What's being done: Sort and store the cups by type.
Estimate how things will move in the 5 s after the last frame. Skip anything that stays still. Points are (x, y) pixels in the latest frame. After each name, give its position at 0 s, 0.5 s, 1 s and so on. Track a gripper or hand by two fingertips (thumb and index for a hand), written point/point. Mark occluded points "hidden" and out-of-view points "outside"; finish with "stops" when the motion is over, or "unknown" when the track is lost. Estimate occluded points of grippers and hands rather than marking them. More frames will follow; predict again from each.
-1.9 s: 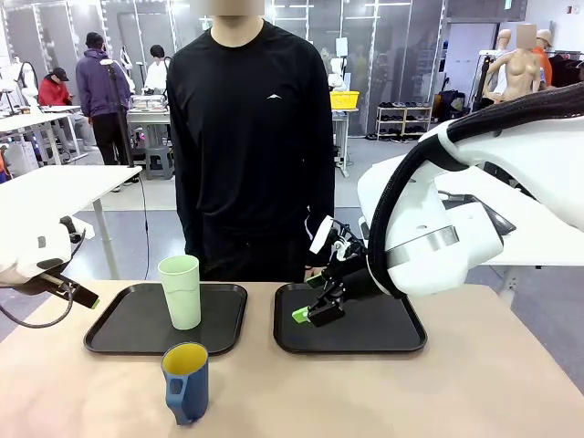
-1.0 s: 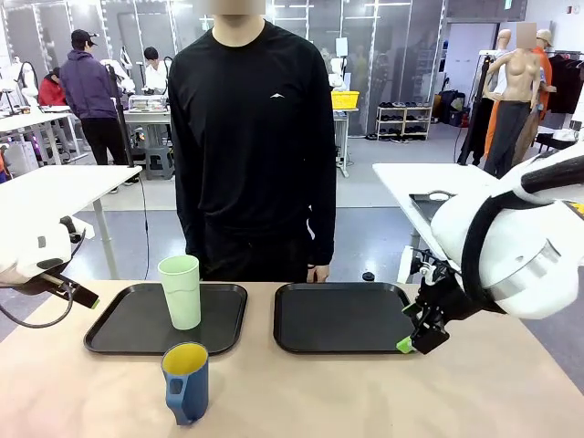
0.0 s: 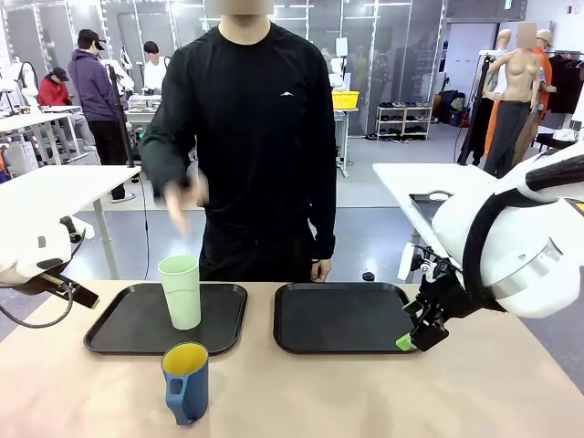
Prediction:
hand on the left: (202, 201)/(184, 232) (202, 229)/(186, 275) (204, 246)/(188, 297) (204, 251)/(183, 301) (201, 252)/(179, 301) (201, 250)/(178, 298) (202, 249)/(181, 298) stops
robot's left gripper: (94, 304)/(61, 286) (94, 304)/(61, 286) (94, 304)/(61, 286) (94, 304)/(61, 286) (92, 311)/(61, 293) (71, 327)/(50, 303) (28, 343)/(18, 311) outside/(4, 319) outside/(2, 322) (1, 378)/(15, 339) (24, 387)/(40, 347)

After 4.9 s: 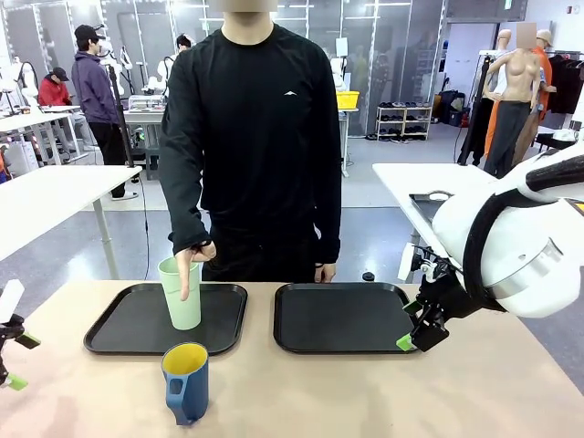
robot's left gripper: (20, 385)/(36, 345) (37, 383)/(53, 347) (61, 363)/(75, 331) (62, 361)/(77, 329) (65, 366)/(80, 333) (88, 385)/(110, 347) (105, 390)/(131, 351) (116, 389)/(141, 351) (125, 391)/(150, 353) (146, 393)/(170, 356) (167, 390)/(189, 355)

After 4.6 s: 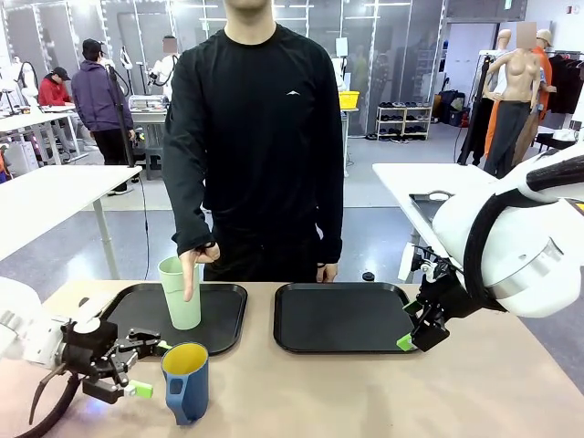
blue mug with yellow interior: (186, 383) (186, 383) (186, 383) (190, 382) (195, 378) (197, 370) (208, 353) (234, 345) (231, 343) (265, 325) (294, 312)
hand on the left: (206, 251)/(187, 301) (206, 252)/(187, 302) (206, 253)/(187, 303) (206, 254)/(186, 304) (205, 254)/(186, 304) (207, 254)/(191, 293) (206, 272)/(198, 277) outside outside outside outside
robot's left gripper: (151, 392)/(175, 356) (169, 392)/(191, 356) (180, 399)/(202, 363) (193, 399)/(214, 364) (207, 392)/(221, 369) (208, 386)/(218, 369) (221, 366)/(232, 339) (244, 362)/(253, 334) (239, 361)/(248, 334) (282, 338)/(285, 314) (327, 313)/(325, 290)

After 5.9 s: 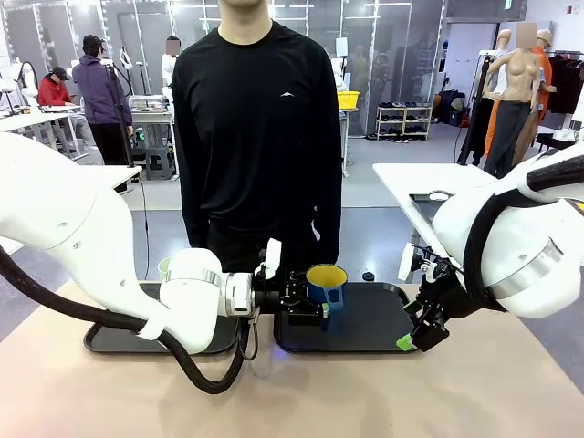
blue mug with yellow interior: (327, 297) (330, 288) (332, 289) (331, 295) (330, 300) (331, 300) (331, 300) (331, 300) (333, 302) stops
robot's left gripper: (344, 307)/(341, 285) (348, 297)/(343, 277) (349, 297)/(344, 278) (348, 302)/(342, 284) (346, 307)/(341, 289) (345, 312)/(338, 289) (344, 314)/(338, 291) (340, 313)/(333, 291) (337, 318)/(328, 296) (336, 324)/(327, 302) (335, 321)/(324, 300)

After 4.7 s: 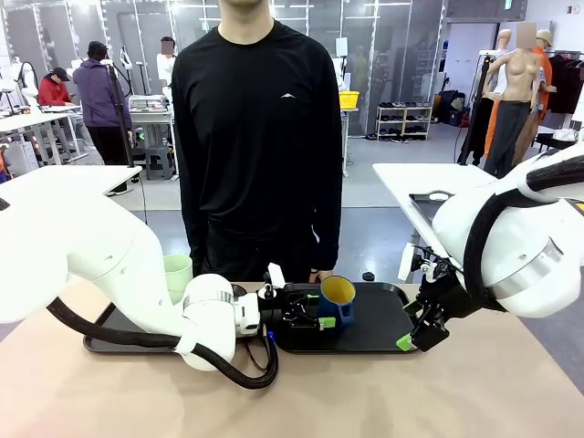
robot's left gripper: (335, 322)/(325, 300) (335, 324)/(323, 303) (324, 326)/(312, 304) (318, 341)/(304, 318) (313, 336)/(301, 312) (310, 337)/(299, 311) stops

